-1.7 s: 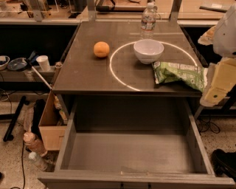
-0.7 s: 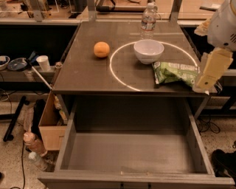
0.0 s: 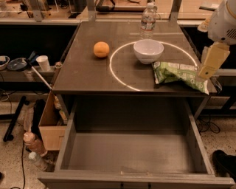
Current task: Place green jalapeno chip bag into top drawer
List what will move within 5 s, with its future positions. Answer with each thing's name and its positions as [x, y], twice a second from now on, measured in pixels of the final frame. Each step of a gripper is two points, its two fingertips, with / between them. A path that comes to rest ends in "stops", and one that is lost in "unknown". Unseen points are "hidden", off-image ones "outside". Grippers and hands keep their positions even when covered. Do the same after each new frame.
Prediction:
green jalapeno chip bag: [182, 75] [182, 75] [182, 75] [182, 75] [182, 75] [182, 75] [182, 75] [181, 75] [180, 77] [179, 78] [178, 78]
robot gripper with yellow fingers: [198, 28]/[198, 79] [203, 30]/[206, 77] [201, 35]/[206, 80] [195, 41]/[201, 86] [188, 47]/[196, 92] [186, 51]/[191, 95] [184, 54]/[185, 98] [181, 59]/[181, 99] [179, 68]/[180, 95] [178, 75]/[179, 92] [178, 76]/[179, 92]

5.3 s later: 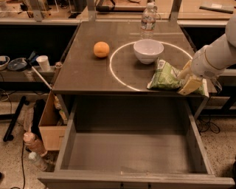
green jalapeno chip bag: [178, 78] [181, 76] [184, 74] [189, 75] [199, 80] [199, 92] [191, 103] [173, 107] [168, 108] [164, 111] [159, 120]
robot gripper with yellow fingers: [178, 77]/[179, 92] [184, 71]/[185, 84] [190, 64]/[191, 76] [197, 62]/[198, 72] [205, 67]/[207, 77] [206, 76]/[208, 87] [197, 85]/[201, 97] [177, 88]/[183, 100] [172, 90]/[178, 102] [168, 94]/[174, 105] [164, 104]/[169, 114]

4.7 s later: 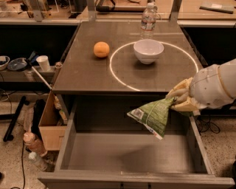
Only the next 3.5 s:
green jalapeno chip bag: [162, 114] [158, 123] [156, 129] [155, 134] [155, 137] [155, 140] [155, 140] [155, 145]
robot gripper with yellow fingers: [166, 97]/[171, 107] [163, 107]/[167, 117] [160, 114]/[164, 123] [159, 120]/[162, 129] [158, 125]/[162, 133] [158, 128]/[161, 135] [158, 128]/[161, 136] [158, 124]/[160, 140]

